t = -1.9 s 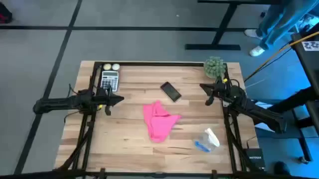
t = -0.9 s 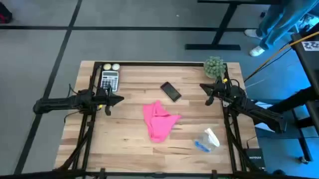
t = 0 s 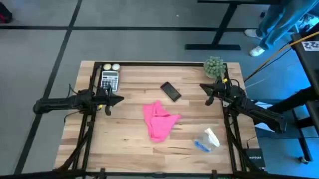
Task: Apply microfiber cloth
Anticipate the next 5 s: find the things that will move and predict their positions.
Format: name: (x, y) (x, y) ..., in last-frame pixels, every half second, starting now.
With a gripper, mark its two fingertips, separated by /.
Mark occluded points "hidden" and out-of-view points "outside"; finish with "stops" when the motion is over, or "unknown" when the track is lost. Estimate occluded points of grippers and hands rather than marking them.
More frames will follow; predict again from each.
right gripper: (200, 85)/(200, 84) (200, 85)/(200, 84) (200, 85)/(200, 84) (200, 85)/(200, 84) (200, 83)/(201, 82) (198, 74)/(198, 73) (180, 70)/(181, 68) (169, 79)/(174, 75) (168, 91)/(177, 85) (167, 94)/(177, 88) (167, 95)/(178, 89)

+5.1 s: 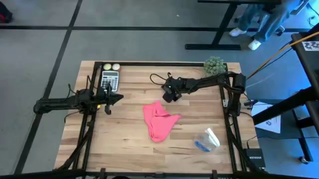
black smartphone: (171, 91) (174, 91) (176, 91) (176, 91) (176, 92) (177, 92) (178, 92) (178, 92) (175, 95) (173, 98) (172, 98)
left gripper: (124, 96)/(124, 95) (124, 96)/(124, 95) (124, 96)/(124, 95) (124, 96)/(124, 95) (124, 96)/(124, 95) (124, 96)/(124, 95) (124, 96)/(124, 95) (124, 96)/(124, 95) (127, 97)/(127, 96) (133, 97)/(133, 96) (146, 97)/(146, 96)
right gripper: (166, 95)/(178, 89) (169, 95)/(179, 89) (172, 93)/(180, 88) (172, 94)/(181, 88) (172, 94)/(181, 89) (175, 92)/(181, 88) (177, 90)/(182, 86) (179, 89)/(182, 86) (177, 94)/(180, 91) (176, 97)/(179, 94) (176, 97)/(179, 94)

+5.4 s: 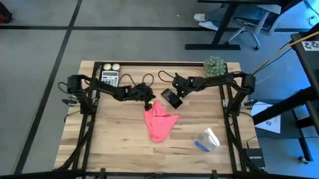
black smartphone: (171, 98) (171, 99) (171, 100) (170, 100) (170, 101) (170, 102) (170, 101) (174, 94) (181, 79) stops
left gripper: (156, 97)/(156, 96) (162, 103)/(162, 102) (166, 103)/(166, 101) (167, 103)/(167, 102) (167, 104)/(167, 102) (167, 104)/(167, 103) (167, 103)/(167, 102) (165, 97)/(165, 96) (166, 92)/(166, 91) (172, 89)/(172, 84) (181, 89)/(181, 80)
right gripper: (176, 97)/(179, 94) (176, 98)/(179, 95) (174, 100)/(177, 97) (173, 100)/(176, 97) (171, 101)/(174, 99) (171, 102)/(174, 99) (172, 102)/(174, 99) (176, 96)/(177, 94) (182, 84)/(182, 82) (179, 83)/(179, 81) (178, 84)/(178, 82)

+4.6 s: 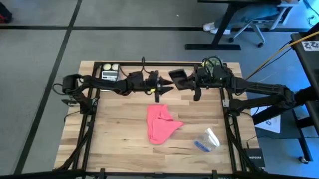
black smartphone: (179, 80) (179, 80) (174, 81) (175, 84) (176, 93) (176, 111) (177, 125) (180, 131) (184, 133) (184, 131) (181, 127)
clear spray bottle: (206, 141) (206, 141) (206, 141) (206, 141) (206, 141) (206, 141) (206, 141) (205, 142) (201, 143) (195, 144) (193, 143)
left gripper: (173, 88)/(173, 83) (183, 89)/(182, 79) (184, 88)/(183, 82) (183, 90)/(183, 87) (182, 100)/(182, 97) (180, 117)/(180, 115) (181, 131)/(181, 129) (185, 137)/(185, 135) (189, 138)/(189, 136) (188, 136)/(188, 134) (183, 130)/(183, 128)
right gripper: (178, 84)/(178, 82) (178, 84)/(178, 82) (173, 85)/(173, 83) (181, 90)/(181, 83) (203, 100)/(204, 91) (211, 120)/(210, 105) (212, 134)/(211, 122) (209, 143)/(208, 132) (204, 149)/(204, 136) (201, 149)/(202, 141) (202, 145)/(202, 136)

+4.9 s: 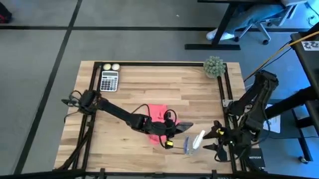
black smartphone: (181, 128) (180, 124) (179, 121) (179, 120) (179, 120) (179, 119) (179, 119) (179, 118) (179, 117) stops
clear spray bottle: (193, 143) (193, 142) (192, 141) (192, 139) (192, 139) (192, 139) (192, 139) (192, 139) (192, 139) (192, 139) (190, 137)
left gripper: (183, 131)/(184, 129) (181, 127)/(181, 125) (180, 124)/(180, 122) (180, 124)/(180, 122) (180, 124)/(180, 122) (180, 123)/(180, 121) stops
right gripper: (203, 147)/(202, 138) (201, 140)/(198, 127) (199, 132)/(199, 118) (200, 133)/(202, 119) (201, 136)/(202, 122) (200, 134)/(201, 119) (200, 135)/(202, 119) (204, 143)/(204, 126) (204, 145)/(205, 128) (200, 142)/(202, 124) (196, 140)/(197, 121)

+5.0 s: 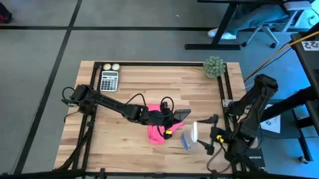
black smartphone: (180, 116) (180, 117) (183, 110) (188, 105) (197, 109) (197, 109) (197, 108) (193, 103) (185, 111) (182, 121) (183, 125)
clear spray bottle: (190, 137) (187, 134) (187, 134) (187, 134) (187, 134) (189, 134) (190, 132) (184, 137) (183, 137) (183, 136) (187, 136)
left gripper: (181, 121)/(181, 119) (181, 122)/(182, 120) (186, 115)/(187, 113) (193, 111)/(194, 109) (201, 115)/(202, 112) (201, 115)/(202, 113) (201, 114)/(202, 112) (194, 106)/(194, 104) (183, 114)/(184, 112) (179, 126)/(180, 124) (181, 131)/(182, 129)
right gripper: (196, 140)/(197, 121) (190, 137)/(192, 118) (183, 137)/(187, 120) (183, 137)/(187, 120) (183, 137)/(187, 120) (184, 135)/(187, 123) (184, 137)/(187, 124) (185, 141)/(187, 128) (192, 139)/(192, 127) (193, 131)/(194, 119) (192, 123)/(194, 110)

